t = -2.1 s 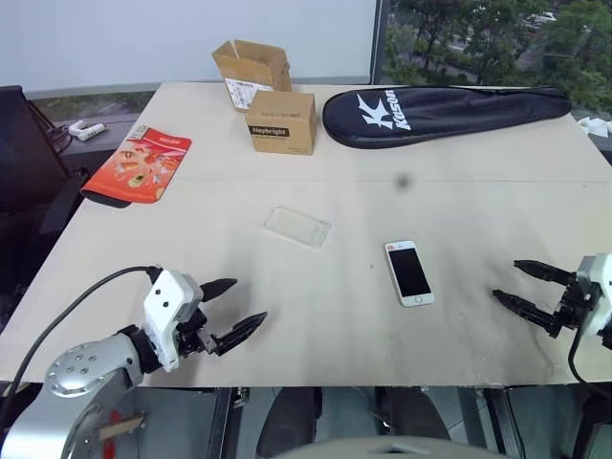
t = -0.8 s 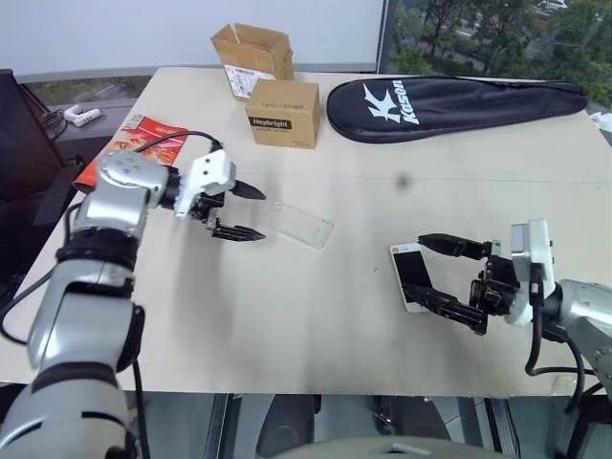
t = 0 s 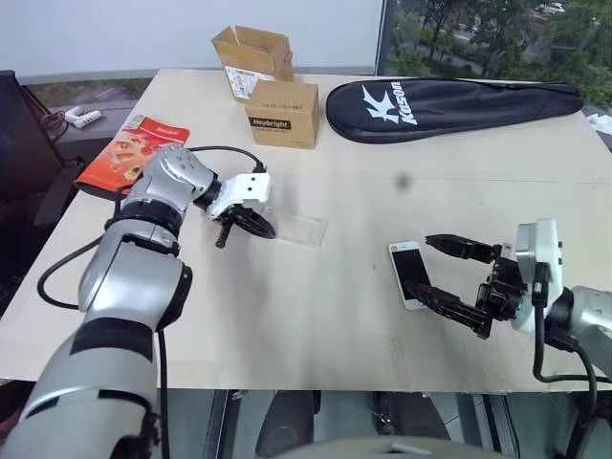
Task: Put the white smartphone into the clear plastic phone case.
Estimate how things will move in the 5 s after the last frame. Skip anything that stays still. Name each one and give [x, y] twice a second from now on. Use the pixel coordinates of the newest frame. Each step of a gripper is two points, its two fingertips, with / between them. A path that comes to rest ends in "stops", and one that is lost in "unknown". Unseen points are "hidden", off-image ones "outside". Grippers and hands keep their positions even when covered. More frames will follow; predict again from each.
clear plastic phone case: [293, 228] [305, 229] [331, 250] [355, 290] stops
white smartphone: [410, 274] [410, 274] [410, 274] [410, 274] [411, 274] [412, 274] [411, 272] [412, 270] [415, 266] [419, 263] [422, 260]
left gripper: [275, 232]/[275, 236] [290, 235]/[290, 239] [317, 258]/[316, 262] [345, 302]/[344, 306] [338, 289]/[340, 309] [322, 260]/[327, 306] [309, 245]/[322, 292] [309, 241]/[323, 288] [305, 240]/[319, 287] [302, 239]/[316, 284] [300, 237]/[314, 282]
right gripper: [425, 240]/[404, 283] [432, 234]/[410, 276] [440, 229]/[416, 271] [443, 243]/[417, 278] [441, 261]/[411, 291] [437, 281]/[402, 305] [435, 287]/[401, 300] [432, 275]/[402, 288] [435, 269]/[404, 281] [440, 266]/[408, 278] [442, 264]/[410, 275]

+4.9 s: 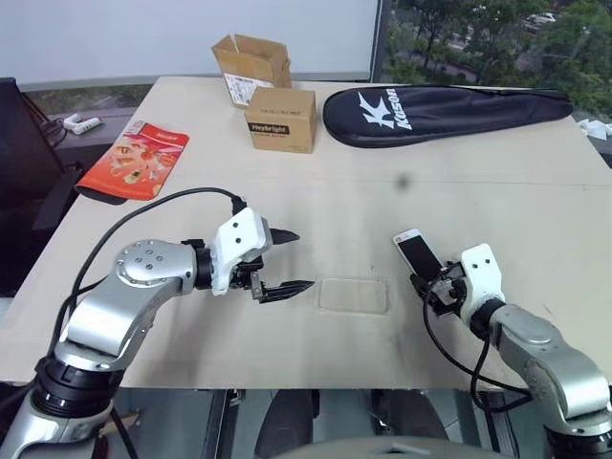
white smartphone: [423, 260] [420, 260] [418, 264] [398, 275] [384, 283] [380, 289] [375, 294] [368, 294] stops
left gripper: [300, 237]/[315, 282] [299, 237]/[314, 282] [283, 225]/[299, 266] [312, 207]/[319, 252] [354, 199]/[349, 247] [341, 248]/[338, 294] [349, 284]/[347, 296] [349, 300]/[347, 304] [348, 299]/[346, 303] [350, 299]/[348, 303] [319, 282]/[318, 286]
right gripper: [443, 264]/[410, 275] [439, 264]/[409, 275] [434, 264]/[412, 283] [414, 265]/[402, 295] [398, 264]/[397, 303] [392, 270]/[392, 310] [388, 274]/[388, 314] [382, 274]/[381, 314] [375, 267]/[373, 315] [387, 271]/[386, 304] [409, 286]/[409, 290]

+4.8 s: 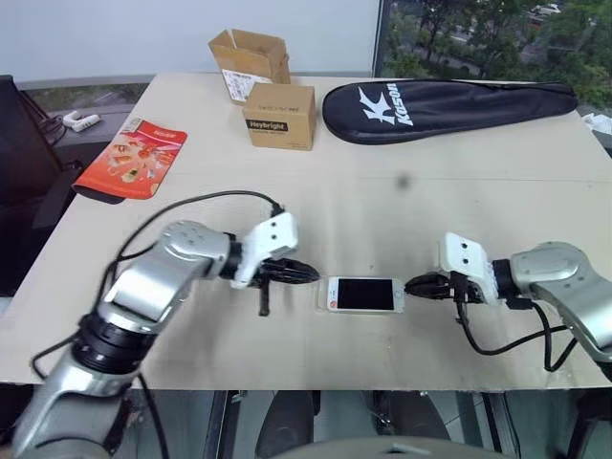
clear plastic phone case: [354, 295] [356, 295] [376, 295] [384, 296] stops
white smartphone: [365, 295] [368, 295] [383, 295] [390, 295] [391, 295] [386, 293] [383, 292] [384, 292] [384, 291] [383, 293] [384, 297]
left gripper: [320, 274]/[319, 278] [318, 294]/[317, 297] [340, 295]/[339, 299] [347, 297]/[346, 301] [347, 297]/[347, 301] [345, 296]/[344, 300] [349, 294]/[348, 298] [357, 290]/[356, 294] [366, 287]/[364, 290] [364, 289]/[362, 293] [365, 292]/[363, 296]
right gripper: [404, 285]/[404, 290] [417, 288]/[417, 292] [418, 290]/[418, 294] [417, 285]/[417, 289] [423, 287]/[423, 291] [423, 290]/[423, 293] [418, 287]/[418, 291] [416, 284]/[416, 288] [414, 281]/[414, 285] [410, 285]/[410, 289] [410, 295]/[410, 299]

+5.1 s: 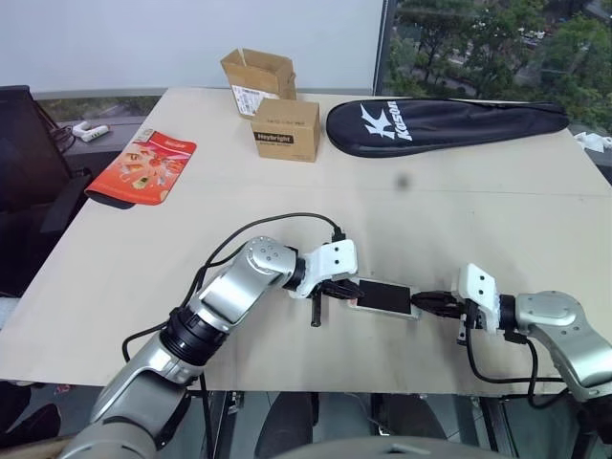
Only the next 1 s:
left gripper: [365, 293]/[363, 296] [364, 294]/[362, 297] [342, 267]/[346, 279]
right gripper: [410, 297]/[410, 301] [407, 309]/[407, 313] [420, 296]/[412, 321]

